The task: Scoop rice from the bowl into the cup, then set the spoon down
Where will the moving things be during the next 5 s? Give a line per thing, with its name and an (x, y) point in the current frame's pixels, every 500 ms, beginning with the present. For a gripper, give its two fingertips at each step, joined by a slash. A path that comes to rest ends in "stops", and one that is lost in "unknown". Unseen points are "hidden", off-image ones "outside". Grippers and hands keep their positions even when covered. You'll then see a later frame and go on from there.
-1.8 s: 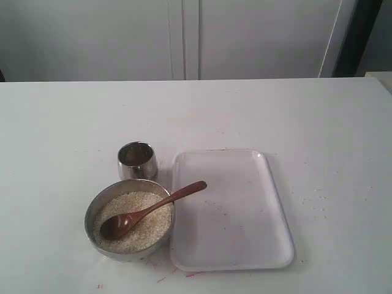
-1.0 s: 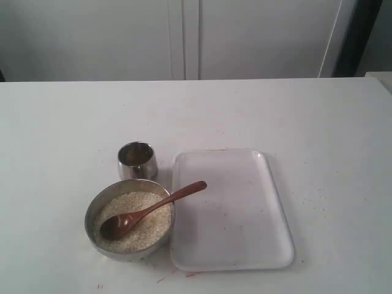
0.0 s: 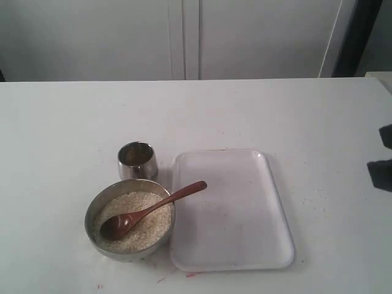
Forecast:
robot's right gripper: (388, 134)/(388, 134) (279, 144)/(279, 144) (208, 162)/(208, 162) (200, 178)/(202, 141) (201, 199)/(197, 164) (197, 209)/(191, 175) (188, 210)/(181, 177) (190, 217)/(181, 182) (192, 211)/(182, 180) (189, 216)/(181, 185) (193, 223)/(187, 200)

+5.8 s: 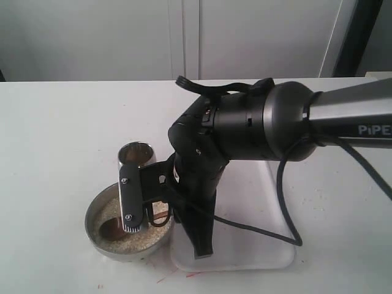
brown wooden spoon: (155, 218) (152, 192) (168, 190) (165, 187) (184, 169) (184, 174) (180, 186) (175, 198) (171, 211) (171, 217) (177, 206)
robot's right gripper: (187, 222)/(184, 207) (184, 202)/(184, 191) (204, 228)/(209, 212) (198, 197)/(199, 182) (213, 168)/(211, 156) (201, 181)/(197, 170) (198, 184)/(193, 174) (198, 190)/(194, 180) (186, 216)/(183, 203) (187, 213)/(189, 200) (200, 220)/(203, 206)

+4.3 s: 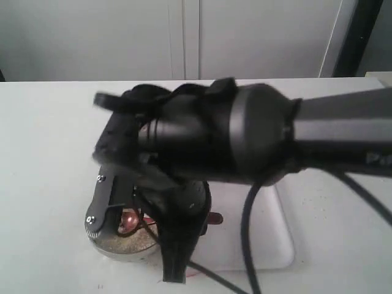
brown wooden spoon: (169, 219) (175, 214) (180, 183) (184, 147) (180, 145) (178, 142) (179, 137) (177, 136) (174, 134) (173, 135) hidden
robot's right gripper: (193, 230)/(194, 216) (199, 229)/(202, 215) (204, 202)/(207, 189) (212, 154)/(218, 144) (202, 147)/(207, 138) (194, 158)/(198, 148) (201, 143)/(203, 134) (201, 139)/(201, 128) (205, 129)/(204, 118) (205, 127)/(203, 117) (201, 108)/(198, 97)

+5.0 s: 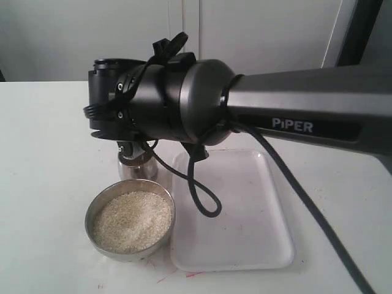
brown wooden spoon: hidden hidden hidden hidden hidden hidden hidden hidden hidden (260, 185) (241, 190)
robot's right gripper: (201, 108)/(198, 97) (198, 105)/(194, 95) (196, 111)/(192, 101) (193, 112)/(189, 102) (189, 116)/(185, 106) (189, 114)/(186, 104) (189, 109)/(185, 99) (190, 106)/(192, 94) (223, 116)/(234, 108) (290, 215)/(305, 212) (229, 209)/(240, 206)

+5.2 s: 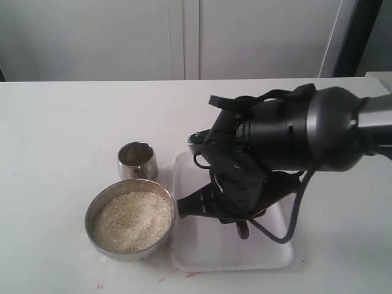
brown wooden spoon: (229, 194) (225, 201) (225, 203) (224, 205) (222, 204) (222, 205) stops
robot's right gripper: (231, 217)/(242, 214) (223, 226)/(234, 224) (225, 225)/(236, 224) (226, 227)/(237, 225) (224, 225)/(234, 224) (221, 222)/(232, 221) (217, 222)/(239, 218) (228, 216)/(250, 209) (281, 253)/(299, 241) (369, 238)/(369, 238) (371, 149)/(371, 149)

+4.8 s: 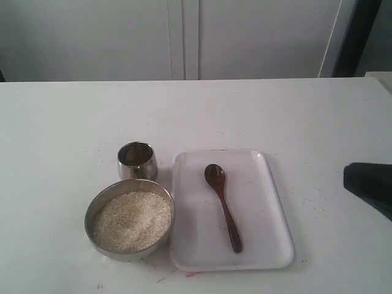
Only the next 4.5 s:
robot's right gripper: (350, 175)/(351, 175) outside outside outside outside outside stops

